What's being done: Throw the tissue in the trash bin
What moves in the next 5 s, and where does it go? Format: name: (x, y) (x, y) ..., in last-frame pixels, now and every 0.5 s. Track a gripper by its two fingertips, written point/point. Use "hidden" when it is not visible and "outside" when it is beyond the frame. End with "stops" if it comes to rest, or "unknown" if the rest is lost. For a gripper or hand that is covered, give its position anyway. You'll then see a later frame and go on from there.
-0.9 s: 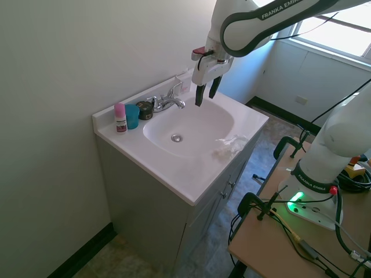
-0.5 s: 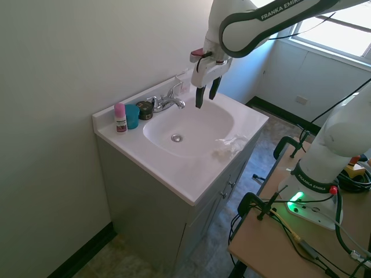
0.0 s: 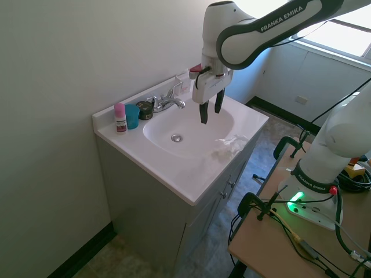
crumpled white tissue: (231, 145) (231, 145) (234, 146) (231, 145) (228, 145) (224, 141) (214, 91) (235, 40) hidden hidden hidden
robot gripper: (204, 123)/(217, 113) (218, 146)/(230, 133) (220, 156)/(232, 142) (219, 153)/(228, 143) (218, 151)/(224, 144) (217, 145)/(219, 142) (209, 92)/(212, 90) (230, 36)/(233, 36) (227, 52)/(231, 52) (224, 67)/(229, 68) (221, 80)/(228, 82)

